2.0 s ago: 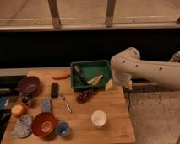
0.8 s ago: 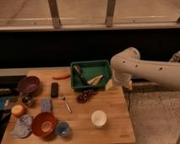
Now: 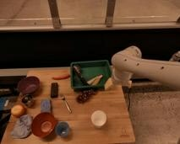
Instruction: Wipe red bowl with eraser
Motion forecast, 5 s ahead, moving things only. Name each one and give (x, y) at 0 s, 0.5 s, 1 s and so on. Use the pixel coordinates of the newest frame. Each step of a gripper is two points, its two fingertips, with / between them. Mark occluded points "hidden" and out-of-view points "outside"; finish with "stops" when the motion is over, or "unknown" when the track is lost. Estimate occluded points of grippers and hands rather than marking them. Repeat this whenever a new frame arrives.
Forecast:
robot's right gripper: (106, 89)/(126, 86) (88, 84)/(107, 77) (84, 83)/(102, 75) (82, 83)/(100, 74) (67, 81)/(83, 70) (48, 83)/(62, 70) (48, 83)/(63, 71) (45, 90)/(58, 78) (46, 93)/(59, 82) (46, 93)/(60, 83) (46, 93)/(61, 84)

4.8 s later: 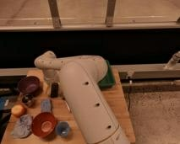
black eraser: (55, 90) (55, 90) (55, 90) (54, 90) (57, 90) (58, 87) (61, 87) (60, 94) (59, 97) (55, 99) (47, 108)
robot's right gripper: (46, 94)/(61, 85) (46, 93)/(60, 84) (46, 93)/(60, 84) (46, 93)/(60, 85) (52, 92)/(58, 88) (56, 86)/(57, 86) (58, 82)/(59, 82) (58, 92)/(59, 91) (56, 94)/(57, 93) (52, 95)/(53, 94) (43, 105)/(44, 104)

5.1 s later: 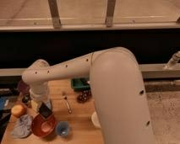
black eraser: (45, 111) (43, 113) (42, 115) (39, 122) (42, 125) (47, 123) (47, 119) (42, 119) (42, 127) (48, 127) (47, 122)
robot's right gripper: (41, 107)/(42, 106) (38, 110)/(39, 109) (38, 112)/(38, 111) (33, 120)/(34, 119) (37, 123)/(38, 121) (43, 120)/(44, 119) (43, 116)/(44, 115) (37, 114)/(38, 113) (33, 124)/(34, 123) (43, 125)/(44, 124) (41, 118)/(42, 116)

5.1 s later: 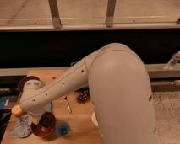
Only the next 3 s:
black eraser: (46, 121) (46, 121) (45, 121) (44, 123) (48, 120) (51, 118) (53, 117)
robot's right gripper: (39, 117)/(40, 116) (37, 119)/(38, 117) (37, 120)/(37, 119) (37, 122)/(38, 121) (42, 122)/(43, 120) (49, 118)/(50, 117) (45, 114)/(46, 113)

